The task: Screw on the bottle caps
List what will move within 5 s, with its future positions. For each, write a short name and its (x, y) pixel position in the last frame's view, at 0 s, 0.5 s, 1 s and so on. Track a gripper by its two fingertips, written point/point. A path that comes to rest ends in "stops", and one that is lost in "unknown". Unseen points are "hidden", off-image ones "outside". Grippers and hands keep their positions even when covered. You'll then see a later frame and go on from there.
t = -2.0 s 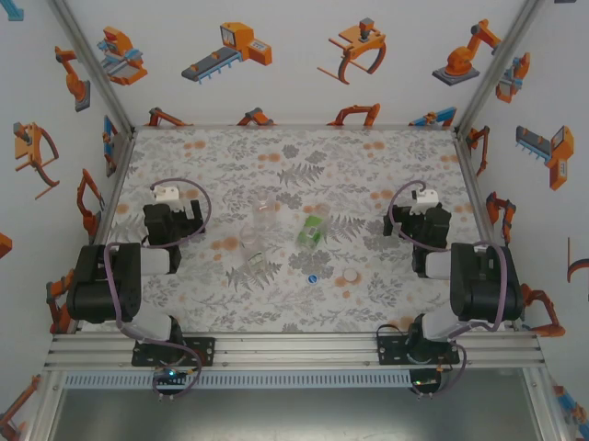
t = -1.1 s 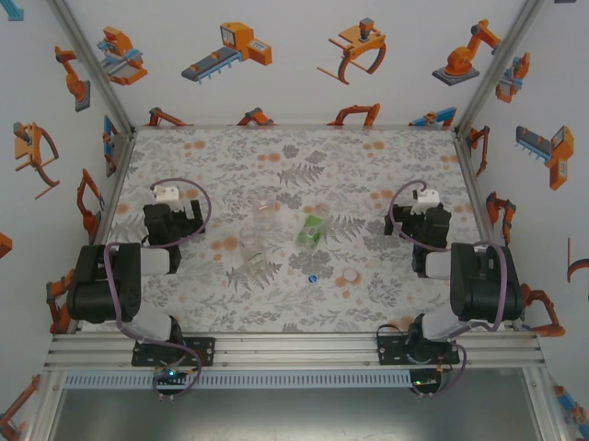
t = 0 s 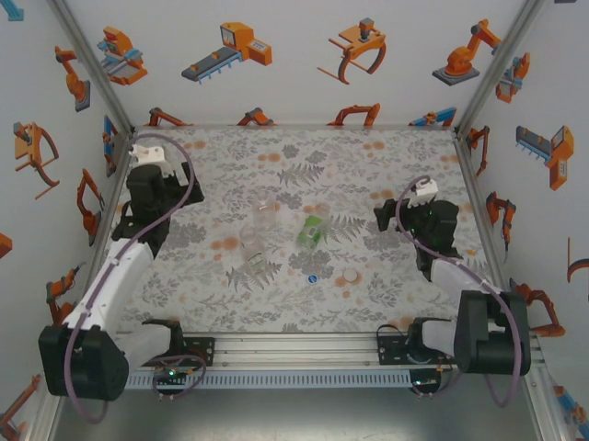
clear bottle with green-and-white label: (253, 251) (253, 251) (253, 251) (253, 251) (253, 251) (254, 252) (254, 253) (257, 252) (272, 232) (309, 196) (322, 199)
robot's left gripper: (158, 176)/(192, 169) (160, 172)/(196, 174) (161, 181)/(198, 184) (162, 181)/(198, 184) (162, 181)/(198, 185) (162, 182)/(198, 185) (164, 183)/(200, 186) (164, 183)/(199, 186) (168, 182)/(202, 186) (220, 167)/(244, 185) (281, 176)/(290, 210)
robot's right gripper: (379, 198)/(406, 192) (306, 225)/(317, 199) (269, 240)/(270, 210) (260, 245)/(257, 215) (248, 251)/(242, 221) (243, 259)/(236, 230) (245, 267)/(241, 243) (245, 264)/(242, 245) (257, 237)/(258, 219) (297, 195)/(303, 179) (310, 199)/(316, 179)

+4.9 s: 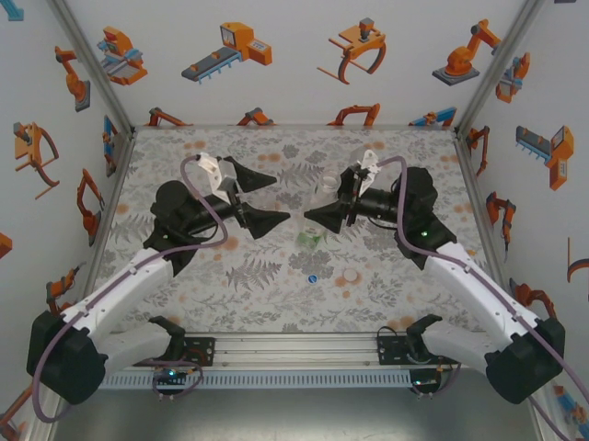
clear bottle with green-and-white label: (321, 199) (323, 197) (320, 194) (315, 190) (281, 174) (247, 158) (237, 164) (238, 168) (241, 168) stops
robot's left gripper: (272, 172)/(284, 205) (309, 181)/(313, 217) (331, 188)/(331, 219) (333, 196)/(332, 217) (310, 185)/(312, 205) (250, 159)/(261, 177) (237, 164)/(250, 181) (238, 168)/(251, 185) (239, 168)/(251, 185) (243, 170)/(254, 187) (244, 171)/(255, 188)
robot's right gripper: (309, 199)/(315, 180) (311, 199)/(315, 177) (312, 198)/(315, 176) (312, 197)/(316, 175) (319, 199)/(328, 167) (309, 197)/(325, 183) (317, 224)/(337, 220) (331, 252)/(357, 252) (340, 262)/(361, 264) (343, 260)/(359, 262) (342, 261)/(356, 262)

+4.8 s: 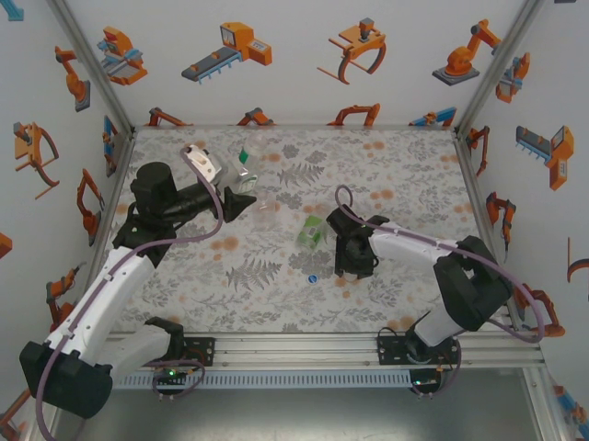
clear bottle with green-and-white label: (245, 169) (246, 171) (247, 172) (247, 172) (249, 173) (255, 181) (262, 189) (269, 199) (276, 218) (281, 229) (281, 230)
white bottle cap: (350, 275) (349, 275) (348, 275) (348, 275) (348, 275) hidden hidden hidden (329, 228) (325, 223) (320, 226)
robot's left gripper: (243, 171)/(255, 188) (244, 172)/(255, 189) (245, 173)/(256, 190) (245, 173)/(256, 190) (245, 173)/(256, 190) (246, 174)/(257, 191) (254, 181)/(264, 199) (268, 197)/(273, 217) (279, 215)/(280, 237) (277, 223)/(278, 245) (278, 225)/(279, 247)
robot's right gripper: (342, 261)/(358, 262) (341, 261)/(356, 262) (341, 260)/(355, 262) (341, 260)/(355, 262) (341, 260)/(355, 262) (342, 260)/(355, 262) (340, 246)/(353, 246) (333, 220)/(345, 214) (324, 224)/(331, 210) (317, 226)/(321, 207) (312, 231)/(314, 212)

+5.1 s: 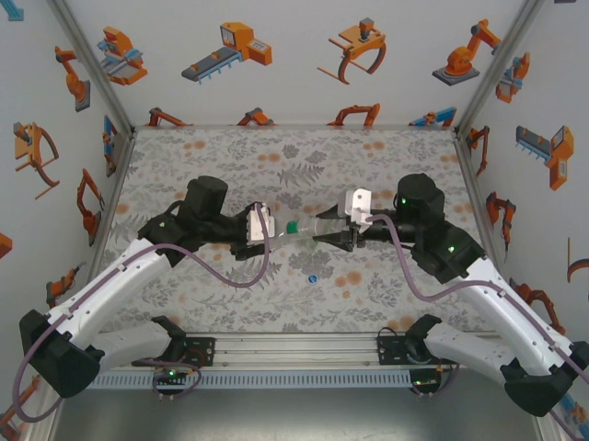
clear bottle with green-and-white label: (282, 231) (282, 232) (281, 237) (280, 243) (278, 242) (274, 231) (271, 222) (271, 220) (275, 225) (279, 230) (280, 232)
white bottle cap: (319, 227) (319, 229) (318, 233) (316, 238) (313, 239) (306, 228) (301, 219) hidden hidden (310, 225) (311, 228)
robot's left gripper: (278, 225)/(279, 247) (278, 228)/(278, 250) (277, 230)/(277, 251) (278, 239)/(276, 260) (277, 241)/(275, 262) (269, 223)/(271, 245) (261, 211)/(266, 232) (265, 208)/(271, 229) (270, 212)/(275, 234) (277, 223)/(278, 246) (278, 226)/(279, 249)
robot's right gripper: (311, 232)/(313, 213) (309, 235)/(310, 216) (308, 240)/(308, 220) (306, 250)/(304, 230) (305, 252)/(303, 232) (297, 224)/(303, 209) (296, 194)/(305, 193) (291, 197)/(303, 199) (311, 210)/(325, 192) (306, 242)/(307, 210) (302, 241)/(302, 217)

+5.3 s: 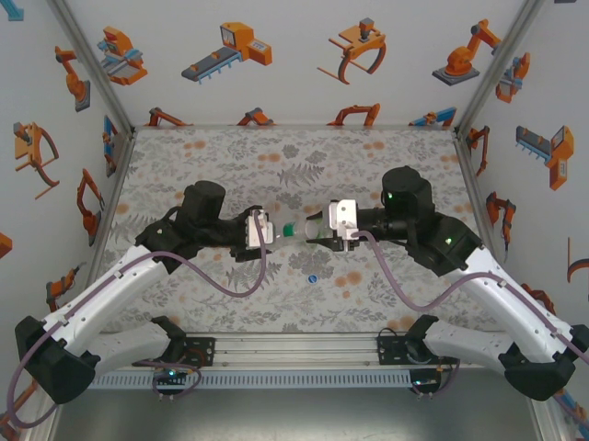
clear bottle with green-and-white label: (280, 232) (276, 226) (273, 217) (274, 213) (276, 217) (278, 224) (280, 230) (280, 230) (279, 226) (279, 222) (276, 215)
white bottle cap: (311, 229) (306, 221) hidden hidden hidden hidden (311, 225) (310, 226) (306, 220) (305, 215) hidden
robot's left gripper: (278, 227)/(279, 249) (272, 220)/(275, 242) (264, 206)/(270, 226) (262, 206)/(269, 227) (270, 209)/(275, 230) (278, 222)/(279, 244) (278, 223)/(279, 245) (278, 225)/(279, 247) (273, 220)/(276, 241) (272, 212)/(276, 234) (269, 206)/(274, 228)
robot's right gripper: (303, 239)/(302, 219) (297, 223)/(301, 206) (303, 184)/(312, 184) (304, 182)/(312, 186) (306, 192)/(321, 185) (306, 232)/(310, 203) (303, 236)/(303, 211) (302, 235)/(303, 215) (298, 213)/(304, 199) (301, 194)/(312, 185) (294, 187)/(310, 188)

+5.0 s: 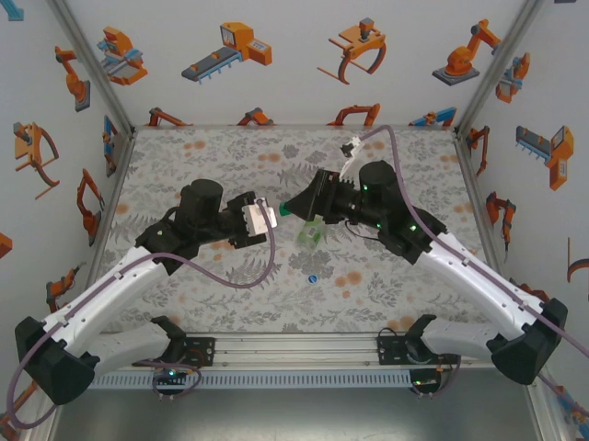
clear bottle with green-and-white label: (276, 215) (277, 213) (278, 212) (278, 211) (288, 206) (313, 194) (337, 184) (352, 181) stops
robot's left gripper: (268, 206)/(274, 227) (267, 205)/(273, 225) (267, 204)/(273, 225) (265, 204)/(271, 224) (266, 200)/(273, 222) (265, 193)/(275, 221) (263, 191)/(274, 218) stops
robot's right gripper: (293, 187)/(309, 189) (284, 188)/(297, 193) (284, 186)/(295, 191) (282, 189)/(292, 193) (285, 186)/(295, 189) (323, 177)/(337, 178) (333, 155)/(347, 154) (349, 154)/(363, 153) (348, 153)/(366, 152) (353, 141)/(373, 142) (323, 172)/(346, 179)

